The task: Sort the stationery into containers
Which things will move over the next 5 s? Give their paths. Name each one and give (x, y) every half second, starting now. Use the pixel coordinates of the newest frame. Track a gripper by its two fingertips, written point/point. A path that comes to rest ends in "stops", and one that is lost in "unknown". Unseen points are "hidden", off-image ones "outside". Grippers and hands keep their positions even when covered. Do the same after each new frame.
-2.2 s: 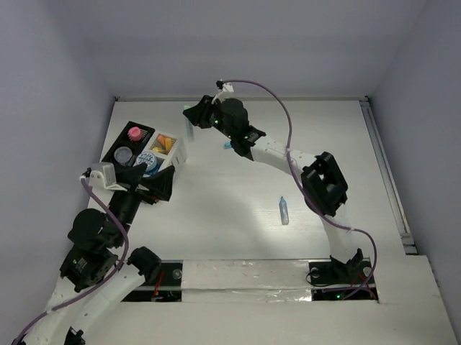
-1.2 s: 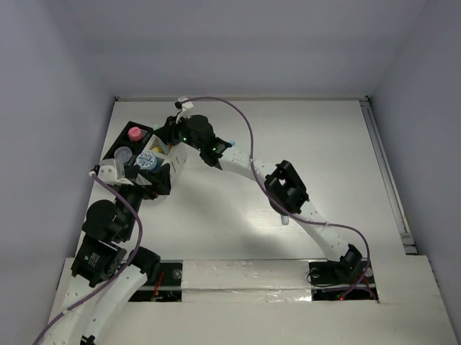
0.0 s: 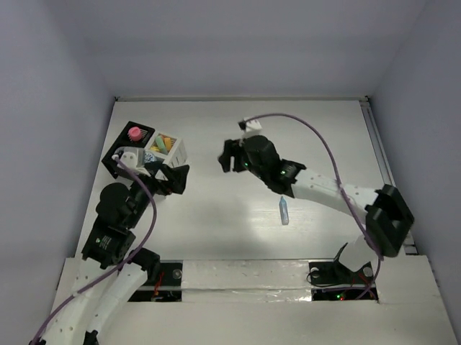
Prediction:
blue highlighter: (284, 211) (284, 210) (281, 205) (274, 195) (242, 172) (232, 169) (230, 170) (221, 168) (205, 164) (196, 164) (190, 165)
left gripper: (164, 164)/(189, 165) (179, 164)/(207, 173) (180, 163)/(208, 173) (183, 161)/(210, 173) (210, 170)/(235, 191) (226, 174)/(238, 183) (232, 178)/(237, 182) (224, 177)/(229, 180) (210, 174)/(215, 177) (202, 174)/(206, 177) (197, 175)/(202, 178)
right gripper: (220, 159)/(225, 171) (276, 205)/(290, 207) (274, 203)/(285, 205) (269, 196)/(276, 199) (238, 170)/(242, 174) (228, 167)/(231, 171) (225, 169)/(229, 172) (225, 164)/(235, 172) (226, 154)/(238, 162) (225, 147)/(235, 154) (222, 144)/(233, 151)

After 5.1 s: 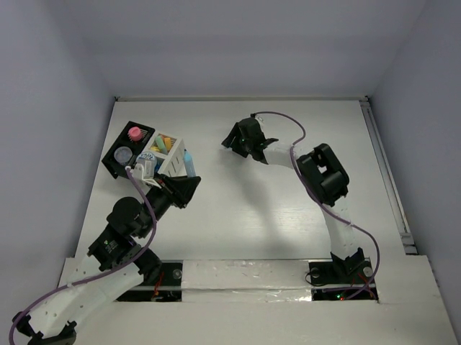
blue highlighter: (189, 165) (189, 165) (189, 165) (202, 166) (222, 165) (232, 163) (236, 163) (238, 163) (239, 162) (239, 160) (237, 158)
blue highlighter cap: (229, 144) (229, 144) (229, 144) (232, 139) (236, 132) (239, 133) (240, 134) (239, 135) (236, 137) stops
left gripper: (196, 175)/(201, 178) (196, 175)/(201, 178) (196, 175)/(201, 178) (208, 176)/(212, 179) (227, 176)/(231, 179) (236, 174)/(241, 178) (240, 174)/(244, 178) (243, 175)/(247, 179) (243, 174)/(247, 177) (243, 172)/(247, 175) (242, 169)/(246, 173)
right gripper: (221, 144)/(233, 150) (223, 140)/(232, 147) (225, 139)/(232, 145) (228, 135)/(233, 139) (234, 128)/(237, 132) (238, 130)/(240, 134) (239, 130)/(241, 135) (238, 132)/(240, 136) (235, 134)/(238, 138) stops

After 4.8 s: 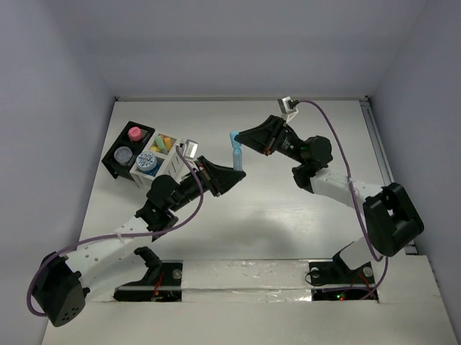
blue highlighter: (238, 159) (237, 156) (241, 152) (239, 151) (235, 153) (234, 156) (222, 157) (200, 153) (183, 132) (165, 131) (160, 137)
blue highlighter cap: (236, 139) (235, 141) (239, 139) (238, 137) (235, 140) (236, 142) (223, 144) (198, 137) (180, 117) (161, 116) (157, 124)
left gripper: (242, 170)/(246, 174) (242, 168)/(246, 172) (246, 165)/(251, 170) (244, 165)/(249, 169) (240, 167)/(243, 172) (236, 171)/(240, 175) (225, 172)/(229, 176) (195, 174)/(216, 187) (155, 169)/(183, 175) (143, 169)/(172, 170) (141, 169)/(170, 169)
right gripper: (234, 137)/(236, 140) (234, 138)/(236, 142) (238, 136)/(241, 140) (237, 134)/(239, 139) (234, 138)/(236, 142) (235, 142)/(237, 146) (222, 144)/(224, 147) (197, 136)/(199, 140) (179, 115)/(181, 119) (160, 114)/(162, 118) (155, 122)/(157, 126)

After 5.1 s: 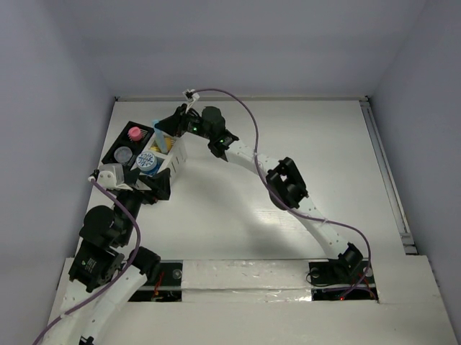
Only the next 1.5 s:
blue highlighter: (161, 139) hidden (171, 143) (171, 143)
blue highlighter cap: (157, 127) hidden (173, 138) (172, 137)
left gripper: (140, 169)/(170, 168) (138, 169)/(167, 168) (142, 163)/(169, 161) (146, 149)/(174, 150)
right gripper: (155, 124)/(157, 128) (162, 133)/(173, 144) (206, 109)/(190, 120) (310, 118)/(283, 119)

